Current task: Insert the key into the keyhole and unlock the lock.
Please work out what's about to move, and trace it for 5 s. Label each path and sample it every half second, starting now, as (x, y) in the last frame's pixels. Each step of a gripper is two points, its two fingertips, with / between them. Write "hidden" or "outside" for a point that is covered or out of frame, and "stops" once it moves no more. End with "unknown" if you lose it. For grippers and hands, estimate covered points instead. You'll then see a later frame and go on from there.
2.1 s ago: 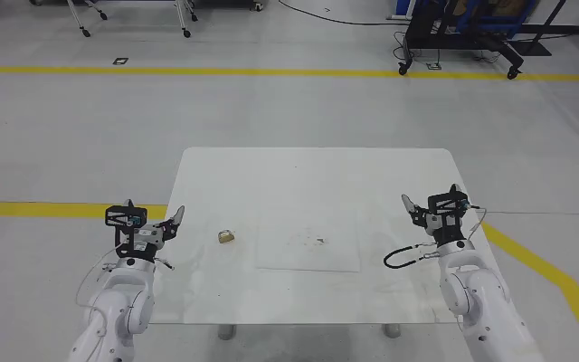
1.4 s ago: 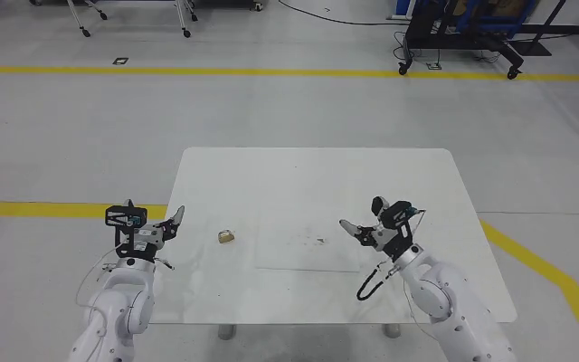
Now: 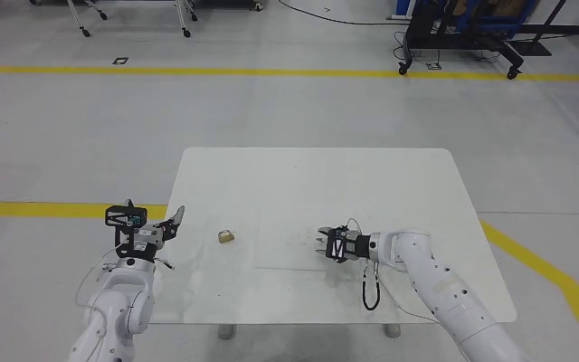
small silver key: (320, 241) (318, 240) (325, 224) (333, 214) (333, 214) (333, 214) (333, 214) (333, 214) (333, 214) (333, 214) (339, 199)
white sheet of paper: (308, 239) (308, 238) (309, 227) (315, 218) (315, 218) (315, 218) (315, 218) (318, 216) (322, 213) (327, 211) (327, 211)
robot's left gripper: (129, 202)/(188, 208) (129, 202)/(188, 208) (129, 202)/(188, 208) (129, 202)/(188, 208) (227, 191)/(270, 225) (264, 202)/(298, 243) (280, 209)/(310, 248) (283, 216)/(313, 253) (283, 210)/(316, 246) (269, 196)/(305, 228) (274, 196)/(312, 225)
robot's right gripper: (316, 254)/(320, 230) (316, 241)/(316, 239) (321, 224)/(321, 223) (329, 214)/(329, 213) (329, 214)/(329, 213) (329, 214)/(329, 213) (329, 214)/(329, 213) (329, 214)/(329, 213) (329, 214)/(329, 213) (329, 214)/(329, 213) (331, 205)/(331, 204)

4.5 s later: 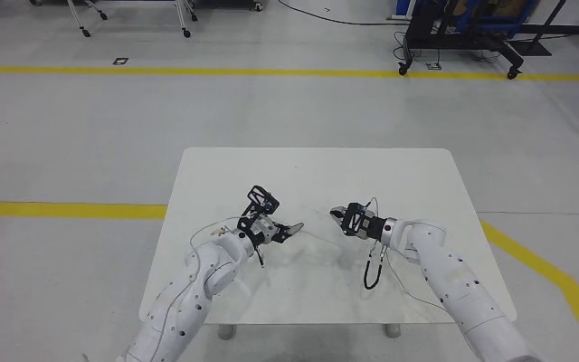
small silver key: (333, 214) (339, 199) (339, 189) (332, 185) (325, 184) (315, 190) (306, 195) (304, 200) (300, 198) (301, 204) (308, 219)
robot's left gripper: (269, 196)/(305, 228) (274, 196)/(312, 225) (263, 184)/(305, 209) (254, 190)/(264, 175) (281, 202)/(284, 187) (301, 204)/(304, 200) (298, 201)/(301, 197) (300, 200)/(300, 199) (296, 198)/(296, 198) (290, 194)/(290, 193) (306, 221)/(306, 221)
robot's right gripper: (329, 214)/(329, 213) (331, 205)/(331, 204) (338, 186)/(338, 186) (340, 168)/(340, 168) (327, 174)/(327, 174) (317, 179)/(317, 179) (309, 186)/(309, 186) (304, 194)/(304, 194) (305, 193)/(306, 193) (313, 199)/(319, 194) (322, 219)/(317, 214)

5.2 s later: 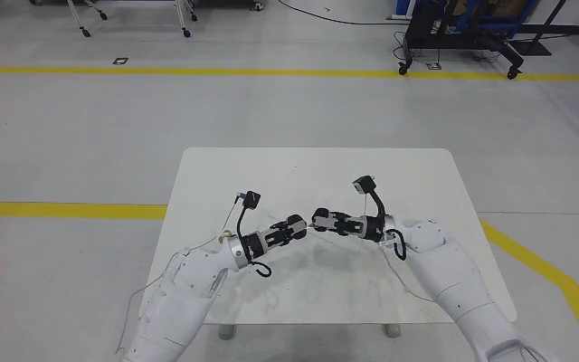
small silver key: (311, 225) (312, 226) (316, 223) (320, 217) (328, 214) (336, 214) stops
robot's left gripper: (307, 222)/(307, 222) (306, 220)/(306, 220) (305, 218)/(305, 218) (304, 219)/(306, 219) (251, 197)/(276, 200) (213, 180)/(243, 189) (203, 209)/(233, 238) (210, 226)/(237, 260) (223, 227)/(237, 244) (221, 226)/(234, 240) (230, 232)/(230, 233)
robot's right gripper: (315, 220)/(313, 217) (313, 222)/(312, 222) (313, 225)/(312, 224) (314, 224)/(314, 224) (339, 214)/(339, 214) stops

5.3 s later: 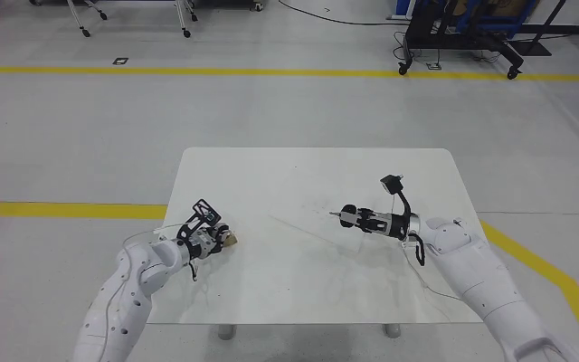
small silver key: (336, 214) (336, 214) (336, 214) (336, 214) (336, 214) (336, 214) (336, 209) (335, 187) (336, 179) (347, 163) (348, 162)
brass padlock: (229, 238) (227, 226) (227, 226) (243, 218) (252, 211) (267, 196) (286, 193) (295, 201) (301, 197) (315, 192) (318, 187)
robot's left gripper: (229, 231)/(230, 232) (227, 219)/(228, 220) (227, 219)/(228, 220) (238, 210)/(238, 210) (247, 207)/(248, 207) (269, 185)/(269, 185) (288, 183)/(288, 183) (302, 193)/(302, 193) (302, 193)/(302, 192) (320, 182)/(320, 182) (321, 179)/(321, 178)
robot's right gripper: (339, 214)/(339, 214) (339, 214)/(339, 214) (339, 214)/(339, 214) (339, 214)/(339, 214) (339, 214)/(339, 214) (339, 214)/(339, 214) (339, 214)/(339, 214) (336, 188)/(336, 188) (336, 183)/(336, 183) (352, 163)/(352, 163) (355, 161)/(355, 161)

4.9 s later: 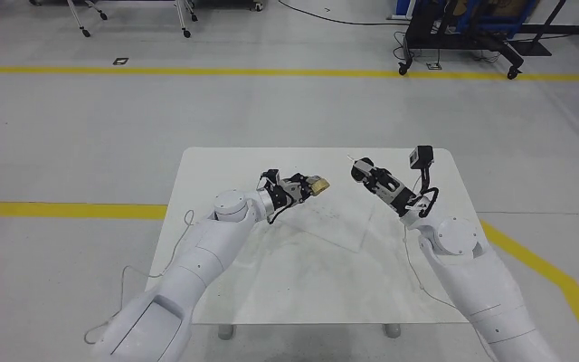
small silver key: (351, 159) (337, 171) (331, 190) (328, 200) (329, 197) (330, 194) (328, 192) (326, 190) stops
robot's right gripper: (355, 161)/(355, 161) (340, 171)/(340, 172) (329, 201)/(329, 201) (332, 198)/(332, 199) (331, 193)/(331, 193) (331, 193)/(331, 193) (328, 194)/(328, 194) (327, 179)/(334, 199) (350, 161)/(347, 178) (329, 191)/(329, 191) (327, 188)/(327, 188)

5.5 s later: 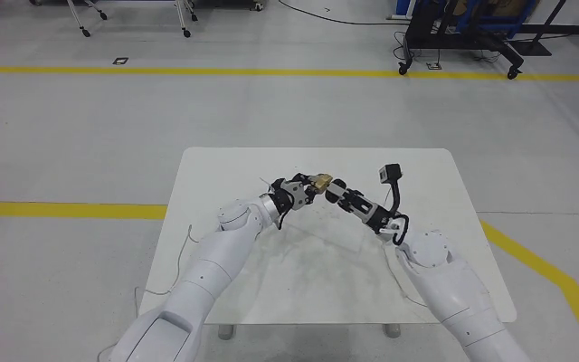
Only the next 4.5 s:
brass padlock: (320, 182) (321, 177) (317, 170) (318, 172) (321, 174) (324, 176) (324, 175) (320, 175) (322, 178) (324, 180)
robot's left gripper: (325, 176)/(325, 175) (323, 171)/(323, 170) (317, 162)/(317, 161) (319, 163)/(319, 162) (322, 164)/(322, 164) (325, 166)/(325, 166) (326, 164)/(326, 164) (326, 164)/(326, 164) (328, 169)/(328, 168) (328, 170)/(328, 170)
robot's right gripper: (327, 184)/(327, 184) (333, 176)/(333, 178) (357, 164)/(338, 186) (334, 179)/(327, 193) (331, 182)/(326, 191) (332, 182)/(331, 184) (340, 177)/(340, 178) (343, 175)/(343, 175) (338, 175)/(332, 185) (331, 187)/(329, 192)

